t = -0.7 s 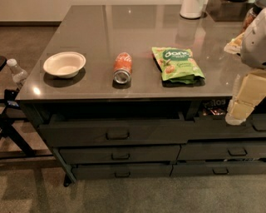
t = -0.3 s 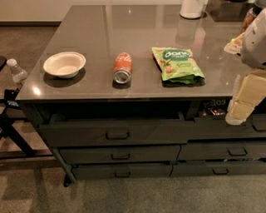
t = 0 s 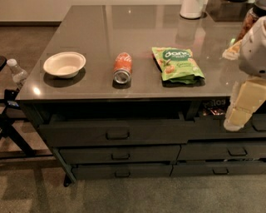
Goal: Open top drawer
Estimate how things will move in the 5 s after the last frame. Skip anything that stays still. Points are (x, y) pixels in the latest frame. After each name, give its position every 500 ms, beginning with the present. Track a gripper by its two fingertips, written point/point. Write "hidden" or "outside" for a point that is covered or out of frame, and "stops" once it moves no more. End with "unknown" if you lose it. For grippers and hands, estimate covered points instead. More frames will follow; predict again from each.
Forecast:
robot gripper with yellow fingers: (224, 55)/(231, 129) (204, 77)/(213, 145) (193, 91)/(201, 156) (185, 102)/(192, 162) (177, 112)/(183, 169) (168, 116)/(173, 170) (164, 118)/(167, 169) (161, 119)/(164, 167) (160, 117)/(163, 163) (160, 116)/(162, 161) (158, 117)/(161, 163)

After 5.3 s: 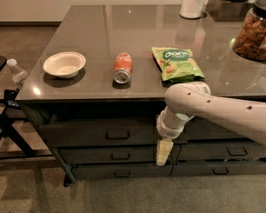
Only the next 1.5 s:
dark gray drawer with metal handle: (116, 124) (115, 130) (115, 137) (115, 145)
robot gripper with yellow fingers: (158, 118)/(160, 164) (161, 123)/(164, 171) (165, 129)/(169, 178) (170, 136)/(174, 187)

